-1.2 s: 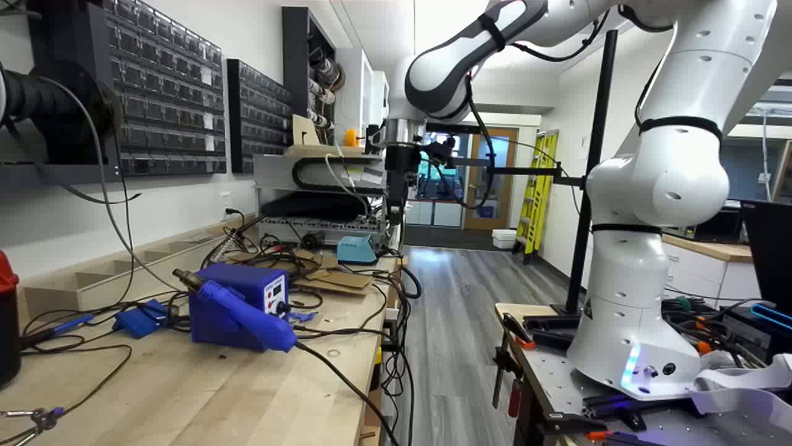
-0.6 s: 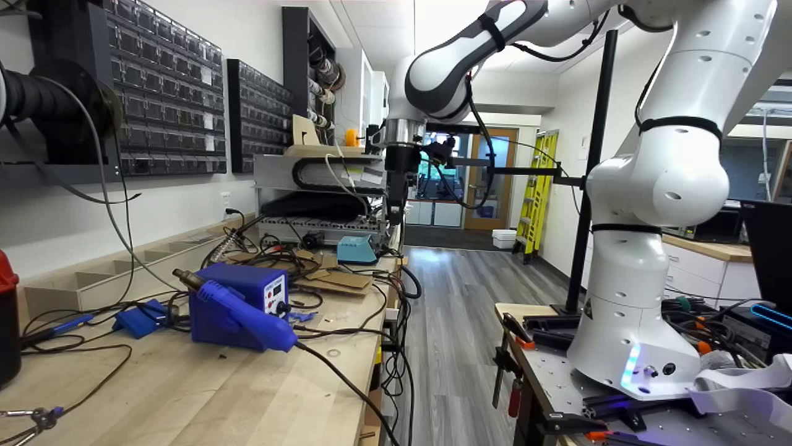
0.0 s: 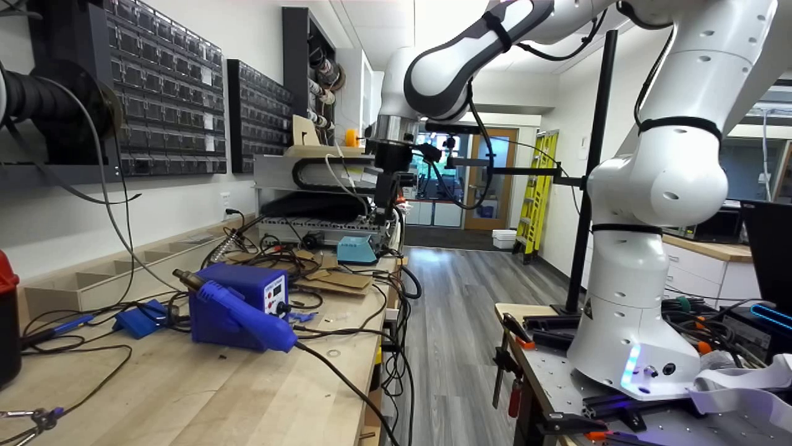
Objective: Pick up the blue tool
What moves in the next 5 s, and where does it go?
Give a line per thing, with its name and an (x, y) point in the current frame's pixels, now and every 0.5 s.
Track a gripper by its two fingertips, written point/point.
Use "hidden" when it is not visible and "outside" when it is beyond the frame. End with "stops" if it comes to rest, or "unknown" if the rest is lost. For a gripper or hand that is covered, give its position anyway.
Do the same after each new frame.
gripper: (386, 218)/(380, 224) (377, 230)/(365, 241) (369, 246)/(354, 260) (347, 260)/(332, 277) (341, 266)/(325, 283) (340, 267)/(325, 285) (324, 280)/(308, 300) (302, 292)/(283, 314) (281, 299)/(258, 321) (269, 305)/(244, 328) (267, 312)/(242, 334)

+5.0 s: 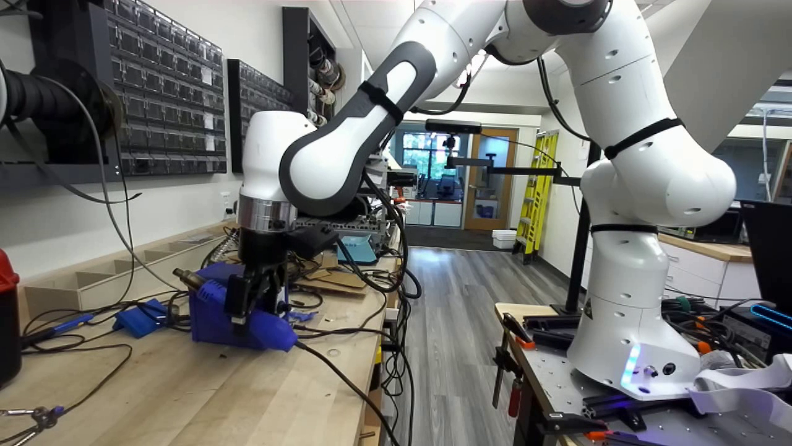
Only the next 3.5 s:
blue heat gun: (243, 313) (243, 313) (240, 314) (231, 311) (214, 298) (198, 304) (206, 386) (218, 433)
gripper: (267, 312)/(242, 334) (268, 315)/(241, 336) (259, 325)/(244, 337) (258, 326)/(245, 335) (251, 313)/(238, 321) (223, 293)/(209, 300) (219, 336)/(208, 347) (252, 367)/(244, 380)

